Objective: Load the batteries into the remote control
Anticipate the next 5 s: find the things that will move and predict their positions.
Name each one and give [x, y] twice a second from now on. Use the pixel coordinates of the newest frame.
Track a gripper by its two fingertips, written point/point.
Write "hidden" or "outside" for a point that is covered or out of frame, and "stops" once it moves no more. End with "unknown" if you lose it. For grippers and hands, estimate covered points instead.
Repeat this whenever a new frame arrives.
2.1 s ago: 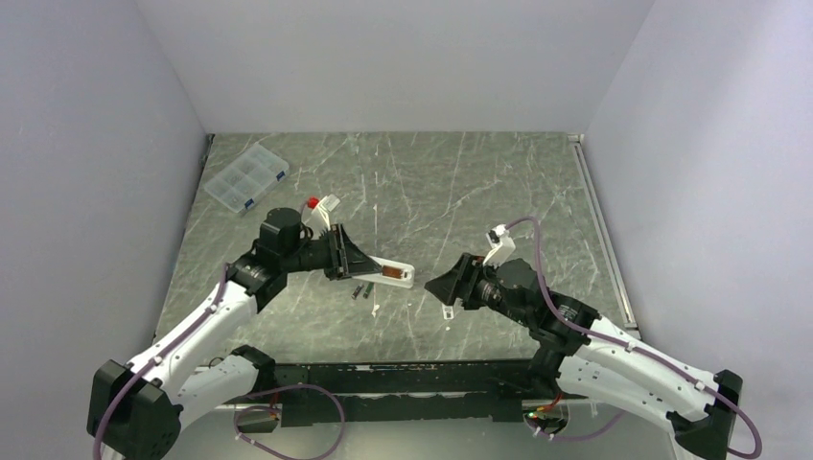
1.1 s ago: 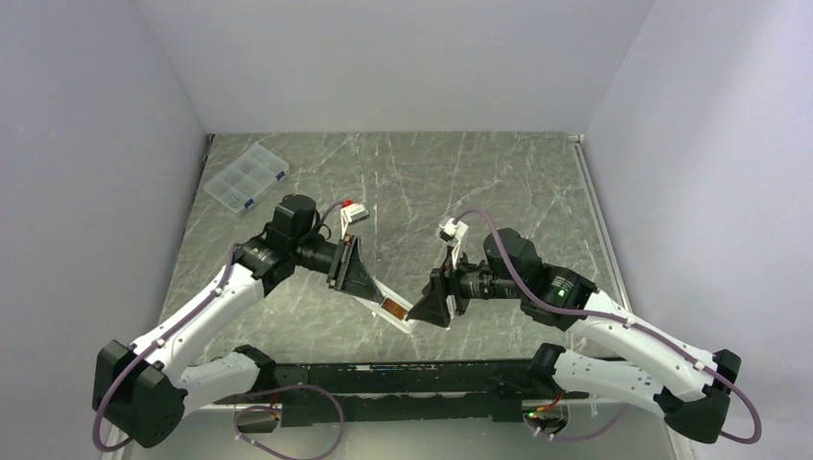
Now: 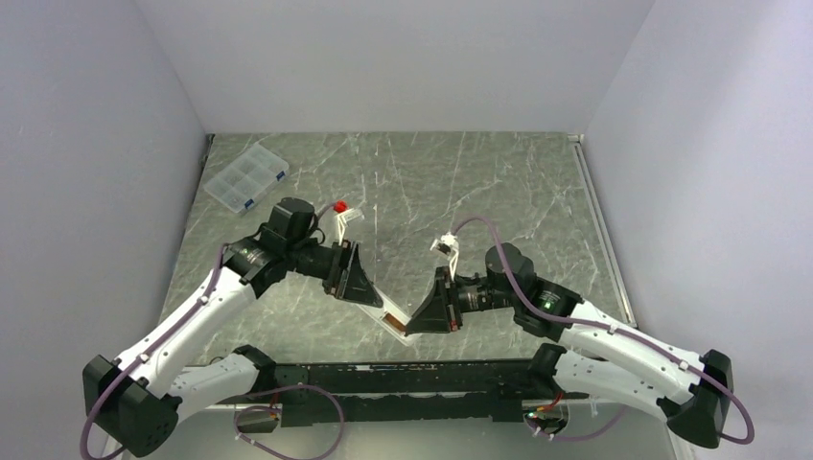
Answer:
robot's left gripper: [372, 297]/[381, 302] [354, 276]/[375, 281] [352, 278]/[373, 281] [351, 282]/[372, 285] [352, 282]/[372, 286] [344, 280]/[365, 285] [325, 276]/[348, 283] [308, 276]/[332, 286] [296, 278]/[320, 289] stops
robot's right gripper: [406, 327]/[407, 325] [416, 337]/[418, 336] [409, 336]/[411, 336] [402, 332]/[404, 333] [401, 329]/[413, 332] [399, 292]/[415, 292] [370, 286]/[387, 281] [359, 287]/[369, 272] [367, 291]/[366, 279] [364, 291]/[360, 282] [361, 289]/[356, 279]

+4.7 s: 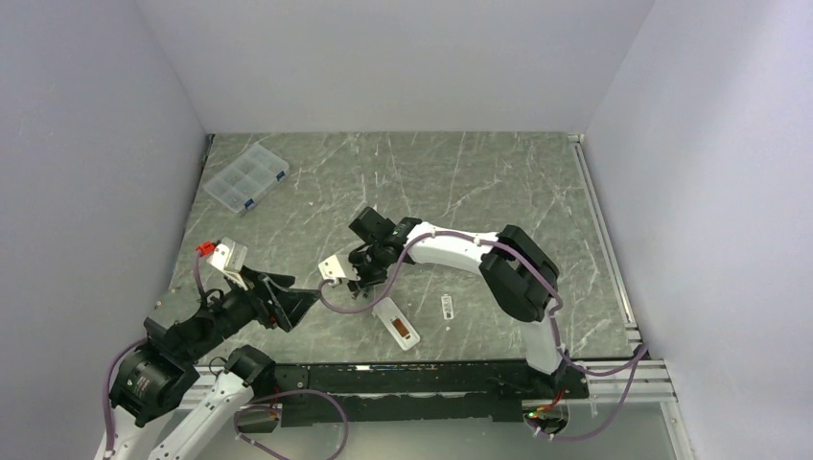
small dark battery: [357, 291] [357, 291] [357, 291] [355, 291] [359, 296] [366, 301] [375, 306] [404, 315] [415, 330] [410, 335] hidden
robot's left gripper: [295, 277]/[319, 289] [292, 277]/[317, 289] [291, 276]/[316, 287] [291, 276]/[316, 287] [289, 275]/[315, 286] [285, 274]/[312, 283] [300, 272]/[328, 276] [349, 284]/[370, 281] [373, 299]/[392, 296] [378, 294]/[392, 292] [375, 299]/[388, 298]
robot's right gripper: [360, 289]/[356, 280] [361, 290]/[356, 280] [359, 290]/[356, 284] [358, 297]/[355, 292] [355, 302]/[355, 301] [359, 305]/[359, 305] [376, 306]/[376, 306] [410, 318]/[410, 317] [418, 334]/[418, 334] [412, 342]/[412, 341] [402, 335]/[403, 335]

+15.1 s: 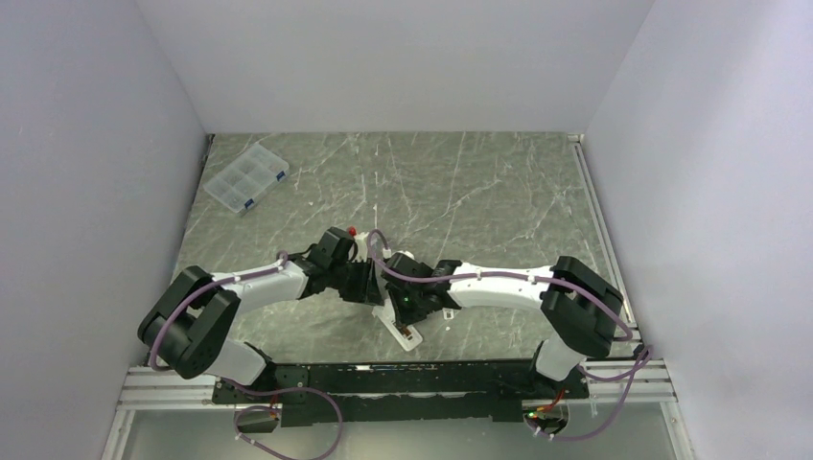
robot's left gripper: [376, 302]/[383, 302] [373, 294]/[382, 294] [347, 279]/[366, 280] [318, 278]/[344, 281] [304, 282]/[336, 290] [304, 285]/[335, 294] stops
robot's right gripper: [398, 324]/[401, 323] [397, 299]/[404, 296] [387, 272]/[396, 270] [364, 287]/[374, 284] [361, 281]/[371, 271] [362, 275]/[363, 274] [367, 279]/[367, 278] [374, 286]/[374, 286] [374, 293]/[374, 292] [366, 292]/[376, 279] [372, 265]/[378, 257]

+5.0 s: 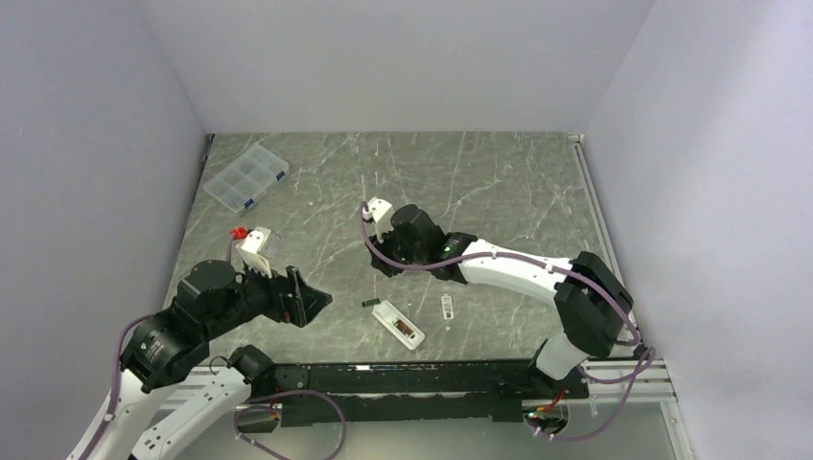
small dark battery: [370, 302] [370, 302] [370, 302] [370, 302] [370, 302] [370, 302] [370, 299] [372, 285] [390, 281] [401, 302] [401, 315]
robot's left gripper: [300, 284]/[331, 295] [299, 285]/[328, 297] [297, 286]/[325, 300] [297, 286]/[325, 301] [297, 287]/[325, 302] [297, 287]/[325, 303] [297, 287]/[325, 302] [296, 286]/[324, 300] [309, 278]/[339, 287] [341, 285]/[370, 285] [359, 296]/[379, 295]
robot's right gripper: [371, 265]/[378, 257] [363, 297]/[367, 283] [366, 310]/[366, 297] [366, 309]/[365, 299] [362, 308]/[361, 303] [362, 307]/[361, 303] [360, 300]/[360, 299] [373, 285]/[373, 284] [385, 277]/[385, 276] [395, 296]/[396, 296] [394, 306]/[394, 306]

